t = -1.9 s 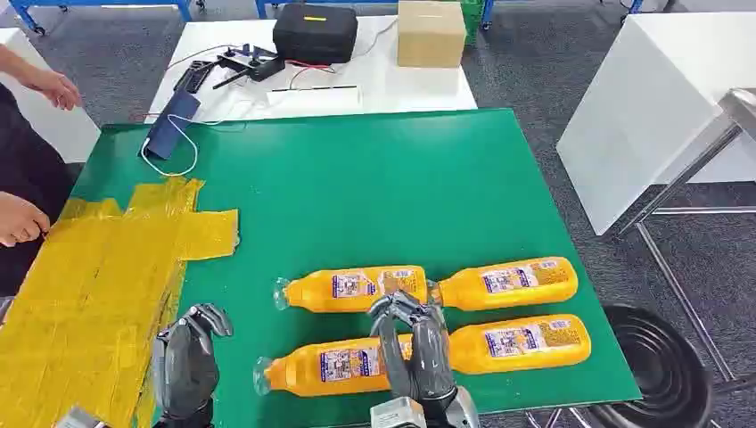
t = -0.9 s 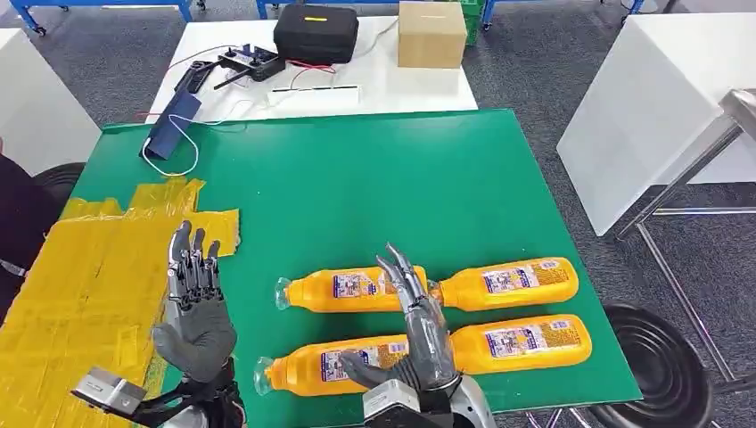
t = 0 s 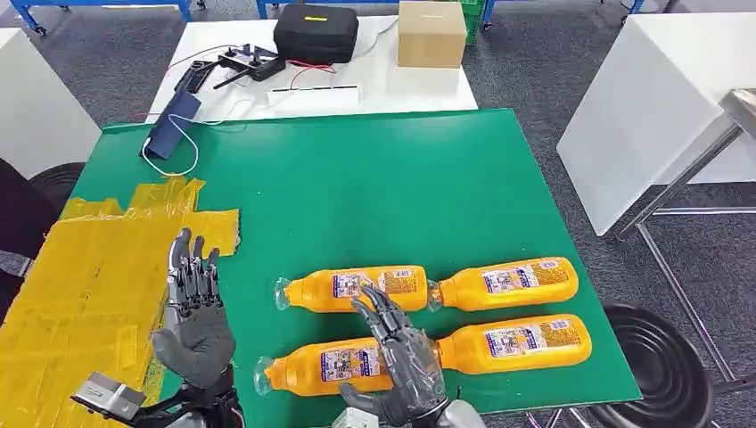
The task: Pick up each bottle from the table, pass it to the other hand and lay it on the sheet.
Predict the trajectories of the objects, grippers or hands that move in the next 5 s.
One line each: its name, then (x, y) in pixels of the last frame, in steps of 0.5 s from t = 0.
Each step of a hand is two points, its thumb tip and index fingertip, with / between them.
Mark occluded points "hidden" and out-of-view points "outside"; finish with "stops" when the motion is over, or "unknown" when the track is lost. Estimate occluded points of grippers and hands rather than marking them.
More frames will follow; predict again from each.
orange detergent bottle: (346, 365) (346, 365) (346, 363) (346, 361) (346, 361) (315, 349) (307, 325) (285, 323) (248, 331) (236, 326) (239, 326)
left robot hand: (155, 335)/(185, 229) (152, 331)/(184, 231) (158, 329)/(190, 229) (166, 326)/(199, 227) (178, 322)/(211, 226) (130, 332)/(118, 259) (146, 317)/(126, 261) (204, 347)/(183, 264) (234, 363)/(211, 261) (237, 351)/(213, 258) (241, 344)/(221, 275)
right robot hand: (343, 388)/(352, 301) (361, 404)/(359, 322) (375, 412)/(361, 335) (386, 406)/(364, 340) (391, 389)/(367, 336) (356, 395)/(348, 329) (341, 382)/(349, 310) (328, 380)/(335, 306) (304, 383)/(302, 307) (297, 375)/(289, 300) (295, 375)/(289, 300)

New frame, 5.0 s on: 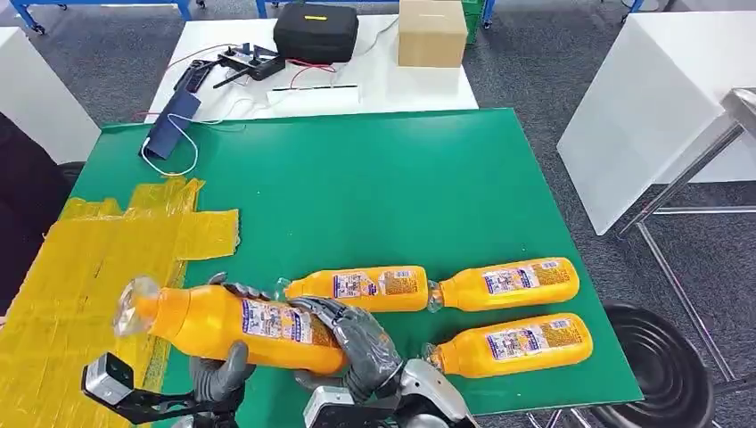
orange detergent bottle: (239, 326) (196, 292) (164, 275) (187, 297) (205, 306) (210, 296) (209, 292) (201, 293) (124, 269) (27, 209) (137, 130)
orange detergent bottle: (356, 290) (356, 290) (356, 290) (356, 290) (356, 281) (349, 274) (347, 271) (348, 270) (350, 250) (320, 222) (249, 243)
left robot hand: (241, 344)/(221, 275) (226, 300)/(171, 263) (202, 279)/(146, 244) (215, 312)/(206, 261) (230, 325)/(245, 271) (247, 313)/(246, 251) (258, 307)/(247, 230) (236, 302)/(242, 220) (194, 311)/(215, 225) (180, 332)/(184, 242) (216, 336)/(185, 255)
right robot hand: (295, 375)/(289, 300) (316, 358)/(324, 274) (350, 327)/(364, 247) (375, 300)/(389, 233) (369, 296)/(384, 244) (349, 304)/(360, 255) (343, 299)/(358, 253) (343, 296)/(362, 252) (353, 289)/(372, 241) (341, 287)/(356, 221) (294, 315)/(294, 233)
human hand on the left: outside outside outside outside outside outside (51, 80)/(66, 93) (77, 107)/(88, 120) (88, 126)/(96, 138) (67, 121)/(79, 134) outside
human hand on the right: outside outside outside outside outside (9, 232)/(13, 245) (102, 222)/(116, 235) (147, 248)/(150, 271) (103, 254)/(111, 288) (22, 196)/(44, 239) (128, 113)/(148, 141)

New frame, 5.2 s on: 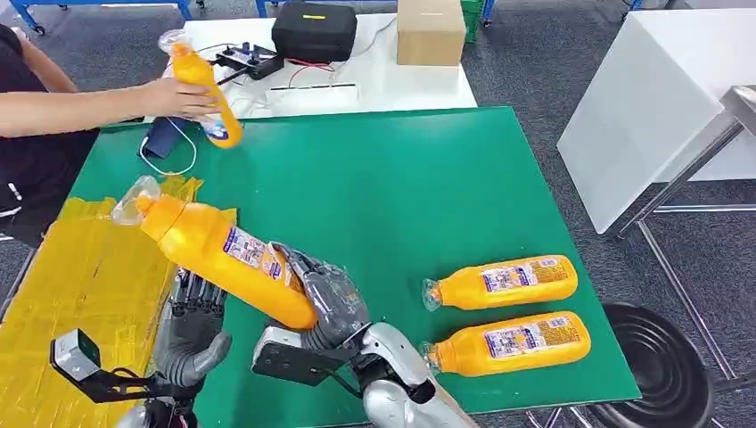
orange detergent bottle: (204, 92) (227, 87) stops
orange detergent bottle: (224, 257) (208, 287) (201, 307) (210, 308) (198, 301) (155, 305) (146, 326) (164, 315) (174, 309) (151, 286) (82, 248)
left robot hand: (226, 337)/(184, 262) (207, 326)/(184, 248) (206, 318)/(193, 244) (220, 319)/(206, 259) (220, 316)/(197, 260) (189, 324)/(172, 268) (184, 345)/(183, 287) (205, 335)/(198, 272) (212, 332)/(202, 261) (187, 325)/(191, 243) (170, 322)/(180, 233)
right robot hand: (281, 330)/(270, 245) (267, 341)/(250, 265) (260, 352)/(243, 281) (266, 354)/(256, 280) (304, 331)/(309, 252) (391, 305)/(401, 220) (472, 328)/(469, 240) (512, 342)/(498, 256) (524, 361)/(505, 280) (537, 384)/(519, 306) (544, 399)/(536, 320)
human hand on the right: (193, 80)/(216, 97) (220, 78)/(240, 85) (104, 45)/(111, 44) (123, 78)/(142, 89) (124, 83)/(143, 91) (127, 79)/(144, 81) (137, 81)/(152, 78) (129, 78)/(145, 78) (113, 142)/(115, 146) (104, 246)/(86, 267) (38, 222)/(29, 247)

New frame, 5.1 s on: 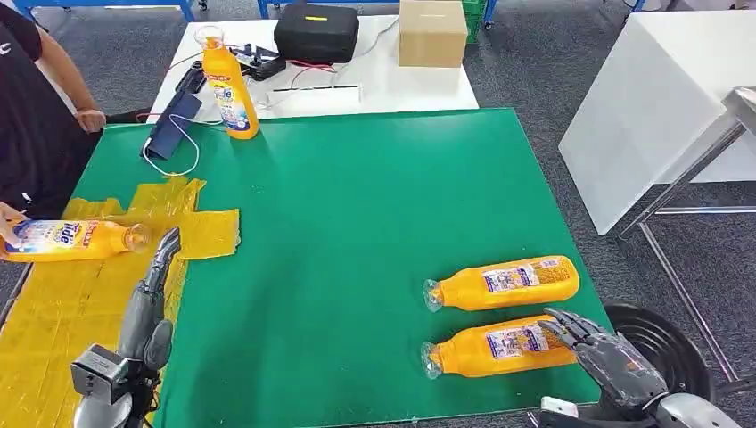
orange detergent bottle: (68, 240) (86, 222) (183, 102) (193, 104) (203, 107) (209, 109) stops
orange detergent bottle: (512, 345) (512, 345) (509, 344) (477, 330) (445, 315) (406, 257) (311, 210) (240, 225) (212, 257) (210, 265) (218, 263)
left robot hand: (167, 322)/(177, 231) (167, 320)/(177, 229) (169, 313)/(183, 219) (167, 312)/(182, 221) (165, 311)/(180, 223) (193, 310)/(191, 224) (250, 300)/(227, 218) (262, 288)/(237, 212) (250, 291)/(233, 211) (253, 293)/(238, 218) (266, 289)/(248, 228)
right robot hand: (546, 402)/(540, 323) (546, 385)/(543, 312) (527, 374)/(529, 310) (498, 363)/(495, 300) (469, 353)/(461, 290) (427, 302)/(424, 237) (343, 265)/(347, 197) (280, 275)/(284, 213) (252, 297)/(256, 240) (247, 304)/(247, 245) (249, 306)/(240, 239)
human hand on the right: (25, 218)/(18, 244) (102, 197)/(97, 227) (176, 93)/(193, 109) (144, 73)/(158, 78) (112, 52)/(123, 47) (103, 69)/(118, 66) (114, 79)/(131, 81) stops

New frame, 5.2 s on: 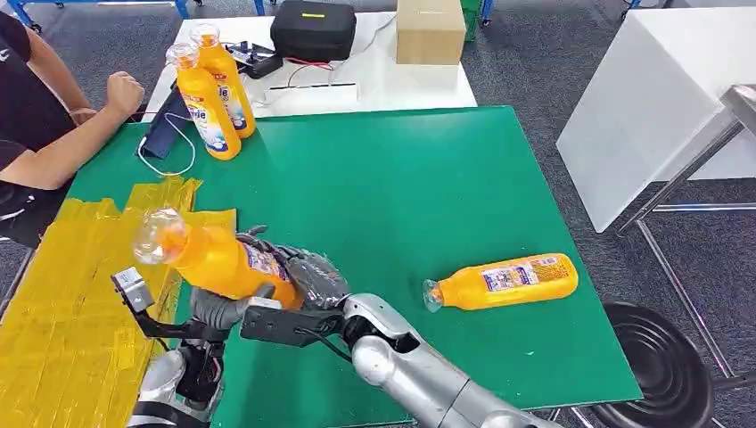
orange detergent bottle: (221, 262) (185, 265) (165, 292) (154, 296) (159, 293) (165, 290) (131, 274) (83, 244) (158, 144) (183, 128) (184, 128)
orange detergent bottle: (506, 284) (506, 284) (506, 284) (506, 284) (506, 284) (505, 283) (500, 278) (494, 272) (470, 260) (371, 193) (285, 220)
left robot hand: (270, 287)/(252, 232) (198, 287)/(189, 235) (189, 310)/(172, 260) (187, 317)/(170, 256) (202, 319)/(185, 251) (216, 317)/(205, 247) (215, 309)/(219, 241) (213, 294)/(230, 234) (209, 291)/(239, 234) (177, 301)/(204, 218) (241, 294)/(214, 218)
right robot hand: (250, 307)/(237, 236) (357, 267)/(369, 203) (396, 251)/(404, 193) (483, 289)/(484, 221) (533, 301)/(537, 240) (531, 297)/(543, 249) (513, 294)/(529, 253) (502, 290)/(522, 253) (482, 278)/(497, 248) (399, 245)/(408, 190) (330, 264)/(331, 211)
human hand on the right: (116, 77)/(132, 79) (98, 54)/(115, 57) outside outside (57, 83)/(74, 90) (90, 174)/(87, 196) (95, 251)/(87, 285) (104, 222)/(112, 241) (151, 132)/(172, 151) (155, 117)/(189, 131) (108, 80)/(131, 88)

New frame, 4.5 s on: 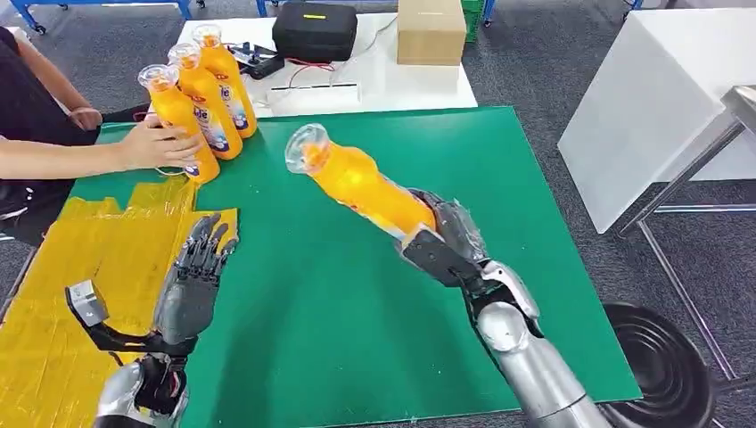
orange detergent bottle: (371, 193) (285, 220) (239, 238) (224, 248) (232, 253) (238, 254) (263, 256) (200, 259) (174, 284) (172, 288) (189, 260)
left robot hand: (177, 301)/(204, 218) (241, 294)/(214, 218) (266, 292)/(226, 207) (260, 290)/(225, 201) (268, 294)/(249, 210) (271, 297)/(253, 217) (274, 304)/(254, 228) (215, 288)/(203, 227) (194, 306)/(190, 251) (193, 319)/(190, 260) (195, 317)/(191, 253)
right robot hand: (399, 245)/(408, 190) (330, 264)/(331, 211) (291, 278)/(289, 227) (273, 290)/(274, 237) (267, 296)/(266, 240) (265, 298)/(264, 236) (269, 302)/(282, 229) (322, 266)/(340, 192) (351, 248)/(359, 179) (363, 242)/(364, 177) (363, 245)/(364, 179)
human hand on the right: (155, 117)/(189, 131) (108, 80)/(131, 88) (108, 76)/(126, 79) (113, 83)/(129, 82) stops

